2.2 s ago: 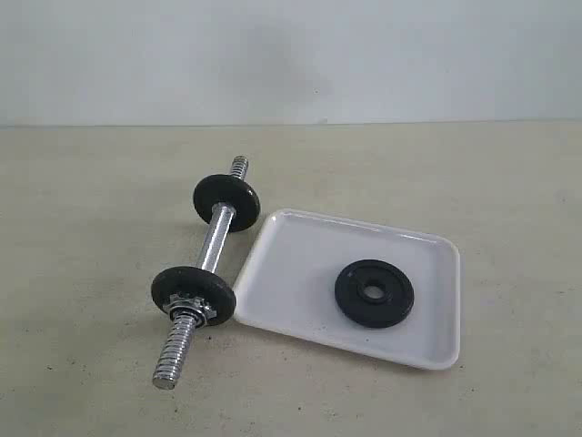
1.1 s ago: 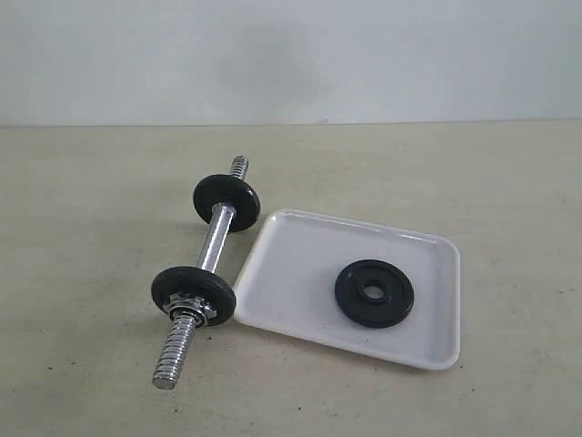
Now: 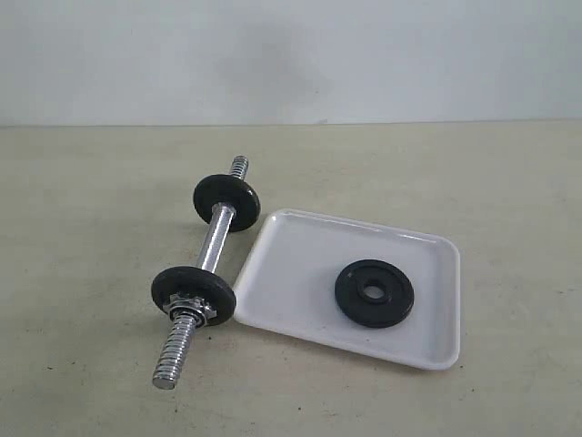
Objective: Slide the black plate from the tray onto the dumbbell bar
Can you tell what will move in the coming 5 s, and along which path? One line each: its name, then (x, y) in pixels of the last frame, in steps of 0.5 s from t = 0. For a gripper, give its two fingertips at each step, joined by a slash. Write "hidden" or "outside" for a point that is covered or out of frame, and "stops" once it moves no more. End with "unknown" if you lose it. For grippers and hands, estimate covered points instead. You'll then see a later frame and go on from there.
robot's left gripper: outside outside outside outside outside outside (165, 132)/(167, 132) (235, 124)/(237, 124) (82, 178)/(85, 178) (98, 160)/(102, 161) (127, 179)/(147, 182)
robot's right gripper: outside outside outside outside outside outside (426, 62)/(426, 62) (549, 167)/(549, 167) (248, 142)/(248, 142) (333, 34)/(336, 32) (315, 67)/(394, 46)

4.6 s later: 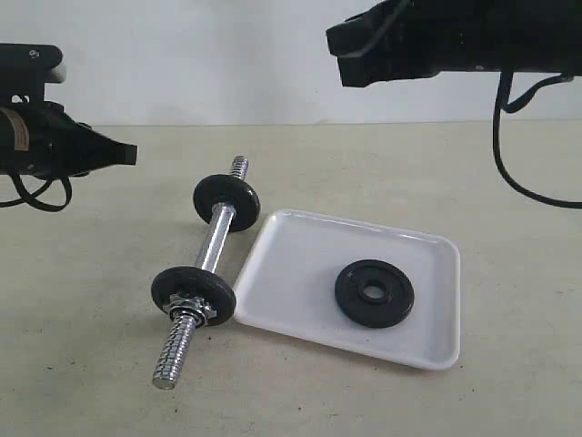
robot's left gripper: (107, 152)/(111, 152) (132, 186)/(153, 186) (144, 152)/(192, 143) (152, 95)/(194, 50) (228, 187)/(269, 193) (184, 216)/(244, 217) (200, 241)/(258, 244) (209, 235)/(267, 217) (226, 232)/(280, 209) (228, 229)/(281, 204) (226, 242)/(281, 232)
robot's right gripper: (328, 44)/(351, 32) (306, 61)/(384, 50) (245, 49)/(313, 72) (244, 76)/(312, 92) (245, 102)/(311, 107) (245, 103)/(311, 108) (247, 114)/(312, 114) (248, 118)/(313, 116) stops

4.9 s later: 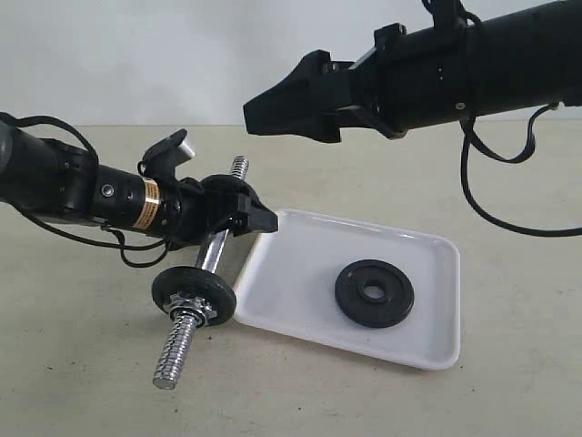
chrome dumbbell bar with plates: (211, 248) (211, 248) (185, 248) (171, 247) (168, 249) (170, 248) (175, 247) (179, 246) stops
robot's left gripper: (226, 240)/(280, 228) (226, 244)/(280, 237) (180, 243)/(237, 252) (145, 250)/(207, 259) (175, 256)/(203, 257) (218, 235)/(237, 240) (226, 216)/(237, 227) (227, 227)/(236, 239) (239, 215)/(247, 229) (236, 226)/(244, 240) (234, 225)/(243, 239)
robot's right gripper: (246, 119)/(311, 117) (246, 126)/(310, 121) (252, 143)/(315, 132) (253, 141)/(316, 130) (255, 140)/(318, 129) (259, 138)/(324, 126) (268, 150)/(332, 135) (267, 133)/(334, 126) (259, 128)/(325, 126) (228, 134)/(286, 141) (246, 189)/(302, 178)

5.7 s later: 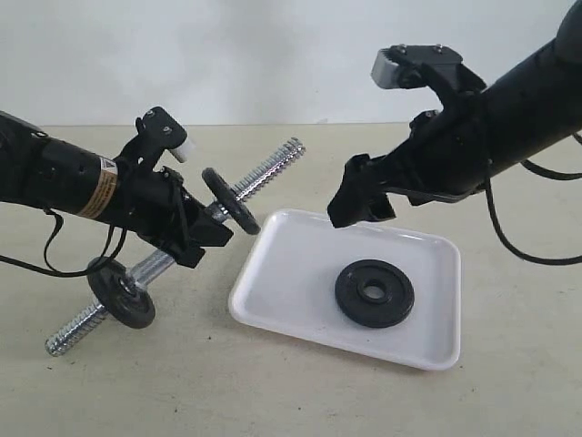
black weight plate: (374, 293) (374, 293) (358, 297) (363, 294) (367, 291) (370, 290) (372, 290) (372, 290) (372, 290) (373, 293) (321, 199)
robot's right gripper: (333, 219)/(406, 200) (349, 298)/(428, 296) (327, 318)/(397, 277) (331, 315)/(402, 274) (329, 316)/(395, 270) (323, 316)/(388, 272) (337, 314)/(410, 284) (341, 328)/(412, 297) (346, 326)/(407, 299) (340, 322)/(400, 292) (290, 215)/(346, 186)

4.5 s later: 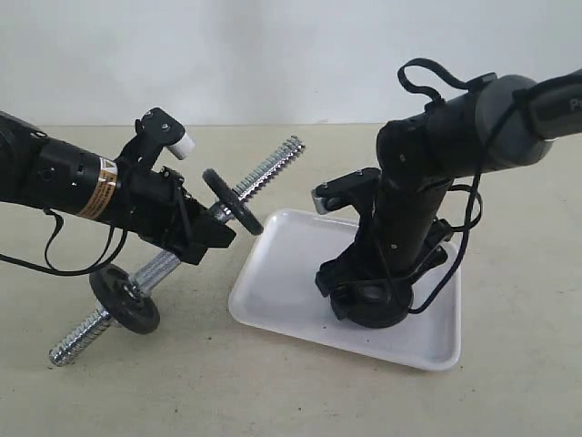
black weight plate: (373, 293) (321, 199) (372, 131) (361, 121) (345, 128) (318, 131) (296, 135) (287, 171) (275, 186) (259, 188) (233, 168)
chrome dumbbell bar with plates: (178, 250) (177, 249) (145, 232) (163, 234) (174, 224) (176, 218) (176, 218) (193, 225) (197, 229) (198, 226) (176, 219)
robot's left gripper: (228, 224)/(238, 236) (226, 223)/(235, 235) (194, 208)/(200, 222) (218, 215)/(219, 234) (225, 203)/(225, 223) (223, 200)/(224, 220) (222, 199)/(223, 220) (248, 201)/(250, 222) (247, 202)/(250, 222) (245, 202)/(248, 222) (223, 189)/(232, 202)
robot's right gripper: (340, 322)/(400, 292) (290, 215)/(346, 186) (338, 117)/(379, 128) (333, 116)/(371, 129) (323, 130)/(360, 150) (301, 106)/(343, 137) (260, 123)/(307, 150) (255, 162)/(304, 178) (236, 191)/(292, 187) (226, 228)/(286, 219) (265, 203)/(321, 179)

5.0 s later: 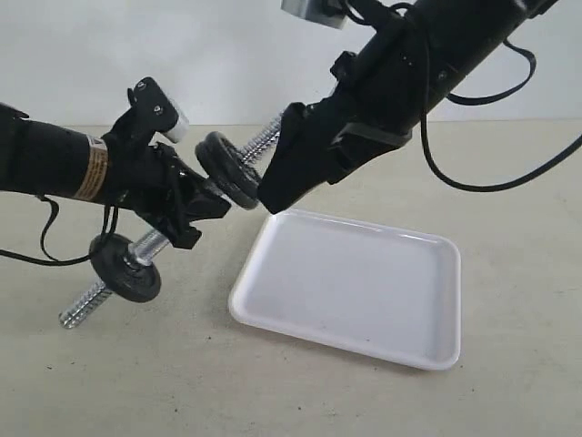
black weight plate: (233, 168) (221, 159) (229, 201) (221, 195) (225, 202) (236, 201) (244, 202) (252, 202) stops
chrome dumbbell bar with plates: (176, 219) (178, 234) (185, 259) (185, 251) (186, 256) (195, 256) (205, 255) (215, 254) stops
white tray: (350, 287) (350, 287) (350, 287) (350, 287) (350, 287) (350, 287) (355, 291) (360, 294) stops
robot's left gripper: (223, 189)/(232, 202) (215, 196)/(229, 200) (222, 231)/(236, 230) (218, 224)/(232, 221) (218, 231)/(233, 228) (229, 234)/(243, 231) (233, 224)/(258, 218) (239, 215)/(264, 207) (194, 181)/(220, 177) (176, 79)/(196, 83) outside/(132, 18)
robot's right gripper: (265, 203)/(321, 179) (262, 200)/(322, 180) (262, 200)/(322, 180) (260, 199)/(320, 179) (249, 191)/(310, 176) (245, 189)/(305, 173) (246, 189)/(305, 173) (246, 189)/(305, 173) (246, 190)/(304, 172) (229, 171)/(292, 167) outside

